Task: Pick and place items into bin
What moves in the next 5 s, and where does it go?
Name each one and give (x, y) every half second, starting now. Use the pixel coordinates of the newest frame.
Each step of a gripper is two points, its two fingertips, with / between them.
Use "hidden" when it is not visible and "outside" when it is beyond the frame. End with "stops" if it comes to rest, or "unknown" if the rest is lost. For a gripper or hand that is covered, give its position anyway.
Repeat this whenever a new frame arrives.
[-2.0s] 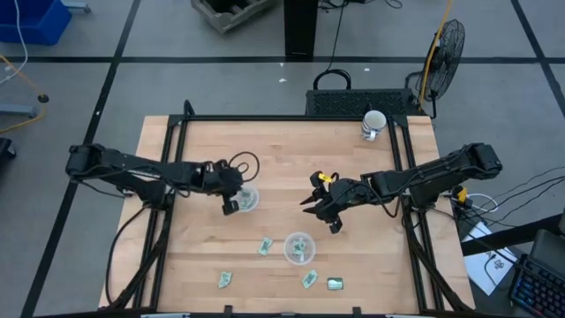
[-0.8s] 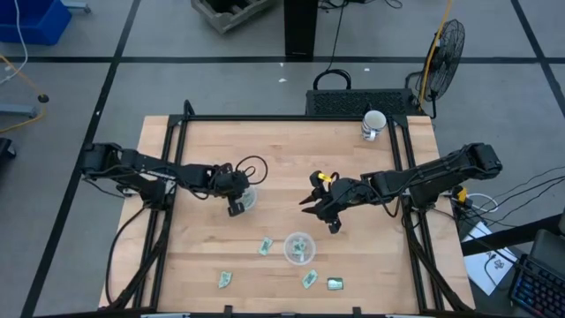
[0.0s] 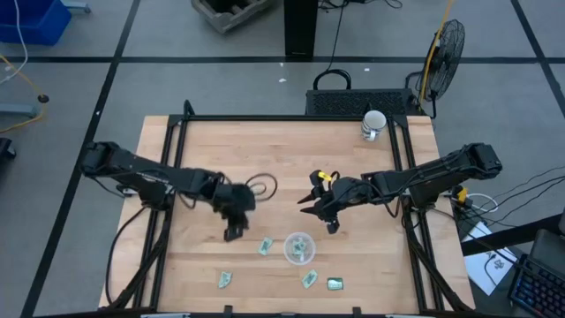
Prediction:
robot's left gripper: (248, 223)/(248, 228) (235, 259)/(237, 263) (226, 274)/(227, 279) (232, 266)/(233, 272) (241, 236)/(243, 241) (240, 241)/(241, 246) (243, 244)/(243, 249) (242, 244)/(242, 249) (240, 244)/(240, 249) (242, 242)/(242, 247) (243, 241)/(244, 242)

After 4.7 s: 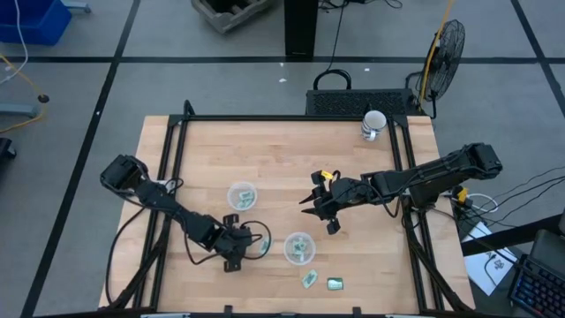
small green packet: (335, 284) (335, 284) (335, 284) (335, 284) (335, 284) (335, 284) (335, 284) (335, 284) (335, 284) (335, 281) (333, 264)
robot's left gripper: (242, 243)/(242, 245) (247, 231)/(247, 231) (239, 186)/(239, 188) (241, 191)/(242, 194) (244, 188)/(245, 191) (261, 188)/(261, 191) (264, 180)/(265, 183) (264, 173)/(265, 176) stops
robot's right gripper: (302, 210)/(300, 203) (302, 210)/(300, 203) (302, 210)/(300, 203) (302, 210)/(300, 204) (303, 210)/(301, 204) (328, 240)/(327, 234) (338, 260)/(336, 254) (336, 270)/(334, 263) (329, 289)/(327, 282) (336, 284)/(334, 278) (333, 265)/(332, 259)

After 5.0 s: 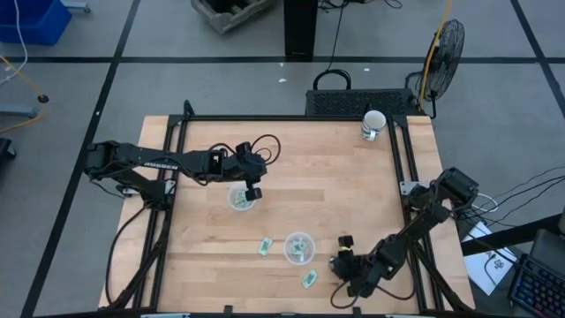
small green packet: (333, 264) (333, 255) (334, 246) (304, 238) (294, 243) stops
robot's left gripper: (266, 169)/(267, 172) (266, 169)/(267, 172) (266, 169)/(267, 172) (266, 169)/(267, 172) (266, 169)/(267, 172) (266, 169)/(267, 172) (266, 196)/(266, 199) (260, 230)/(258, 236) (265, 237)/(263, 246) stops
robot's right gripper: (333, 265)/(332, 259) (335, 253)/(335, 251) (331, 251)/(331, 251) (301, 241)/(301, 241) (291, 248)/(291, 248) (293, 247)/(292, 242) (297, 236)/(297, 230) (300, 231)/(299, 226) stops

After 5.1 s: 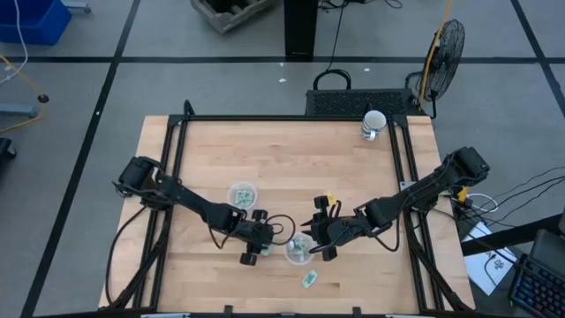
small green packet: (267, 247) hidden hidden (246, 192) (246, 196) stops
robot's left gripper: (268, 240)/(266, 248) (267, 241)/(266, 245) (261, 218)/(260, 220) (239, 190)/(239, 192) (242, 194)/(243, 196) (243, 194)/(244, 199) (246, 191)/(247, 199) stops
robot's right gripper: (302, 230)/(302, 226) (303, 230)/(302, 225) (303, 230)/(302, 225) (303, 230)/(302, 225) (303, 230)/(303, 225) (305, 235)/(304, 230) (315, 279)/(310, 269) (316, 282)/(310, 272) (317, 279)/(312, 269) (314, 275)/(313, 273) (316, 280)/(316, 280)

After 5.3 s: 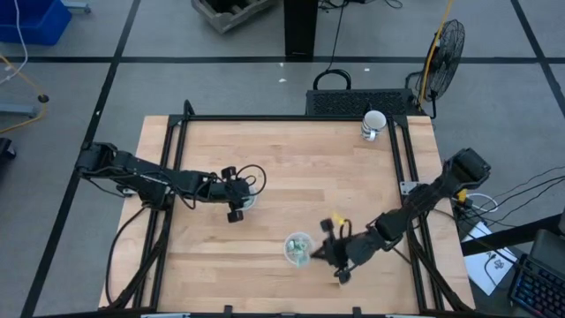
small green packet: (304, 260) (298, 253) (298, 251) stops
robot's left gripper: (248, 191)/(249, 199) (252, 190)/(253, 199) (253, 190)/(254, 199) (257, 191)/(258, 200) (242, 162)/(244, 172) (203, 155)/(207, 164) (191, 146)/(195, 154) (191, 150)/(193, 159) (210, 167)/(210, 175) (219, 173)/(219, 181) (219, 172)/(219, 181)
robot's right gripper: (310, 260)/(310, 260) (305, 247)/(305, 247) (308, 247)/(307, 245) (310, 245)/(306, 238) (338, 194)/(338, 186) (360, 190)/(360, 182) (371, 184)/(370, 177) (374, 185)/(373, 178) (370, 189)/(369, 182) (367, 190)/(367, 183) (363, 196)/(362, 189)

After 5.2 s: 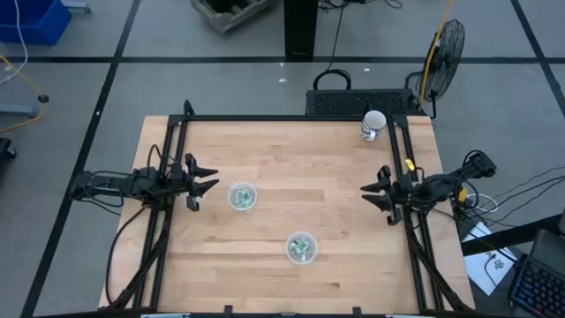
robot's right gripper: (361, 198)/(360, 191) (360, 211)/(358, 204) stops

